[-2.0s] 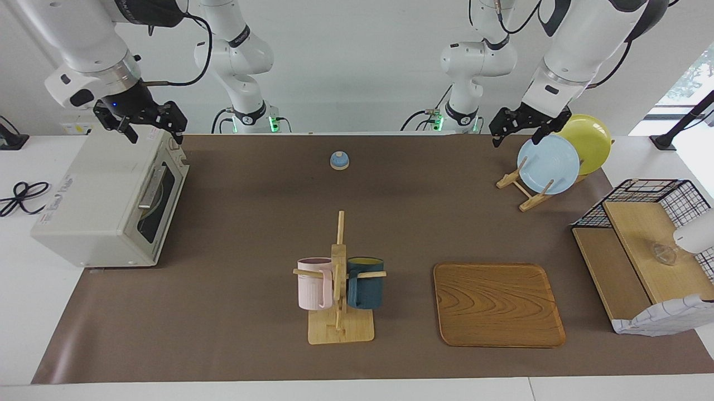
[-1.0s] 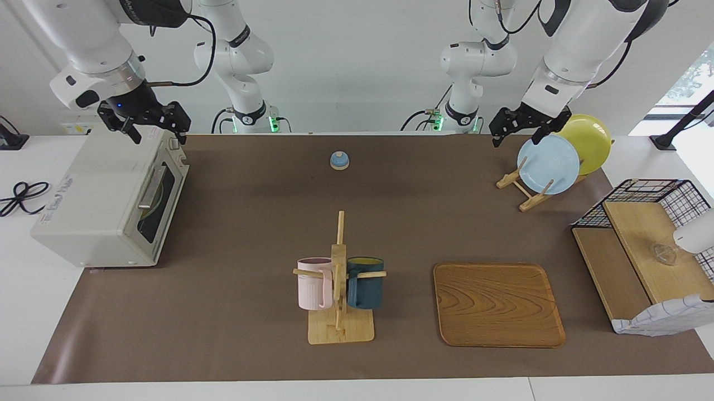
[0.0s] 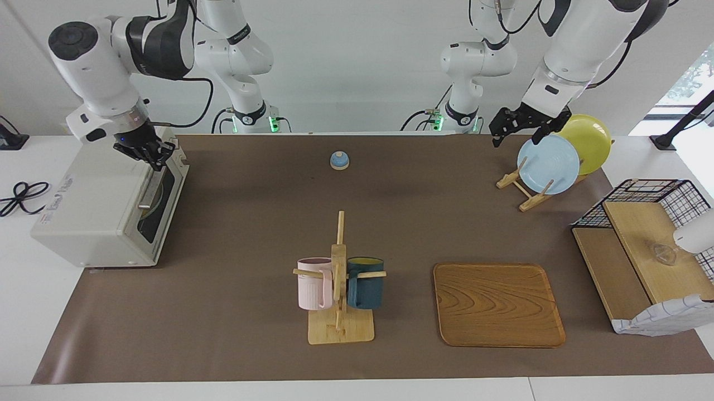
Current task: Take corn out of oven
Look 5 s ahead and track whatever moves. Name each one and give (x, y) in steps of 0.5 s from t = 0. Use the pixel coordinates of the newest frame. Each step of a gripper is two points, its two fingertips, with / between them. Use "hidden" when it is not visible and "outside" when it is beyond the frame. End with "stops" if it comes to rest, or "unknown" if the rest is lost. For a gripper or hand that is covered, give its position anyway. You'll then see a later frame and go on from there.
oven door with glass window: (158, 206) (158, 206) (159, 206) (159, 206) (167, 207) (183, 211) (193, 217) stops
yellow corn cob: hidden hidden hidden hidden (143, 199) (147, 198) (154, 197) (157, 198) stops
robot's right gripper: (157, 168)/(158, 168) (158, 177)/(158, 177) (152, 180)/(152, 180) (154, 181)/(155, 181) (174, 186)/(174, 186) (210, 208)/(210, 208) (224, 223)/(224, 222) (226, 225)/(226, 225) (217, 209)/(227, 210) (188, 199)/(212, 202) (189, 200)/(206, 202)

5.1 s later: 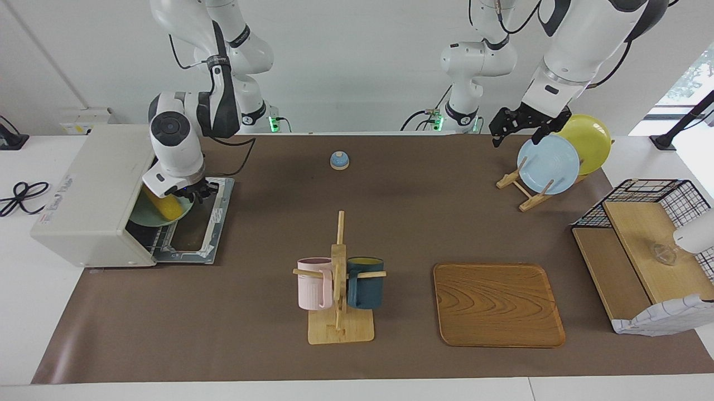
pale green plate: (160, 199) (189, 212) (266, 207) (328, 207) (339, 209) stops
yellow corn cob: (162, 199) (185, 213) (262, 206) (324, 206) (333, 208) (339, 208) stops
robot's left gripper: (499, 143)/(536, 140) (499, 143)/(536, 140) (499, 143)/(536, 140) (500, 143)/(536, 140) (500, 143)/(536, 140) (500, 144)/(536, 140) (496, 154)/(529, 147) (444, 183)/(474, 173) (379, 209)/(402, 192) (349, 226)/(368, 207) (335, 225)/(354, 207)
robot's right gripper: (191, 200)/(200, 201) (218, 204)/(219, 204) (300, 199)/(301, 199) (357, 207)/(357, 207) (367, 209)/(372, 210) (359, 213)/(372, 215) (303, 215)/(303, 215) (255, 214)/(256, 214) (238, 214)/(238, 214) (227, 215)/(228, 215) (225, 210)/(225, 210)

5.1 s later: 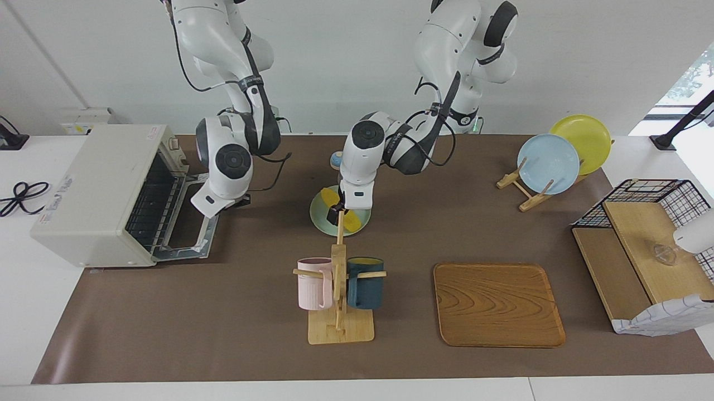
oven door with glass window: (192, 216) (167, 206) (159, 206) stops
yellow corn cob: (340, 209) (340, 210) (351, 217) (396, 232) (454, 268) (481, 293) (483, 303) stops
robot's left gripper: (335, 225)/(354, 207) (335, 222)/(350, 208) (336, 221)/(347, 211) (391, 241)/(406, 233) (466, 266)/(484, 262) (483, 304)/(501, 301) (479, 309)/(496, 307) (476, 302)/(508, 298) (499, 236)/(535, 232) (513, 162)/(549, 158) (504, 148)/(539, 142)
robot's right gripper: (222, 207)/(222, 207) (175, 181)/(175, 181) (159, 173)/(160, 173) (157, 142)/(174, 142) (149, 135)/(190, 134) (154, 137)/(194, 135) (151, 136)/(191, 135) stops

